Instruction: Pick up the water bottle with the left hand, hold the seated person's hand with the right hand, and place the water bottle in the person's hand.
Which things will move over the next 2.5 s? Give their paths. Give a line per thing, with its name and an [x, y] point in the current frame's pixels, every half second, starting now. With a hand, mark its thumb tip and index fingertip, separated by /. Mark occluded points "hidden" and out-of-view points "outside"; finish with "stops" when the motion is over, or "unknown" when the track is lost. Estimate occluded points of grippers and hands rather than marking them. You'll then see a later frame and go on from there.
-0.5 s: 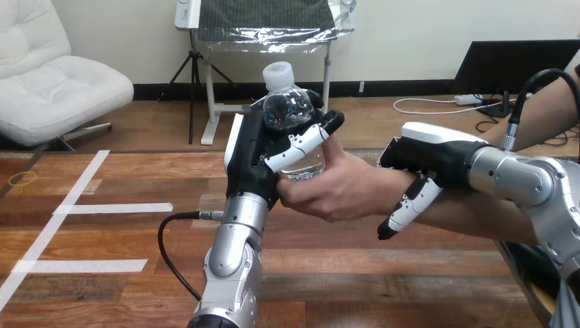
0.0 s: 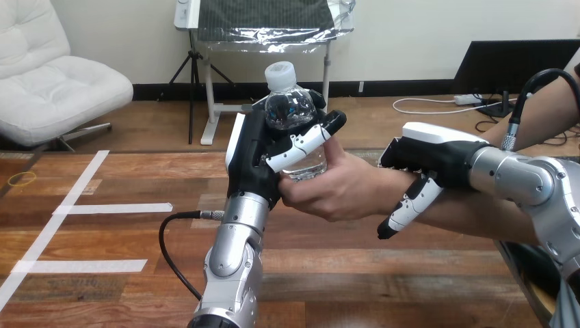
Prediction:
clear water bottle: [295, 125] [300, 124] [300, 120] [307, 127] [314, 134] [319, 140]
left robot hand: [342, 115]/[323, 101] [350, 121]/[330, 98] [342, 107]/[326, 68] [298, 104]/[295, 71] [254, 102]/[264, 73] [218, 100]/[239, 75]
right robot hand: [382, 234]/[382, 163] [384, 234]/[386, 165] [374, 224]/[387, 162] [380, 218]/[387, 160] [386, 212]/[388, 158] [391, 207]/[388, 157]
human hand: [328, 134]/[282, 181] [334, 136]/[287, 178] [333, 126]/[287, 173] [339, 131]/[292, 178] [345, 137]/[298, 183] [349, 141]/[302, 187]

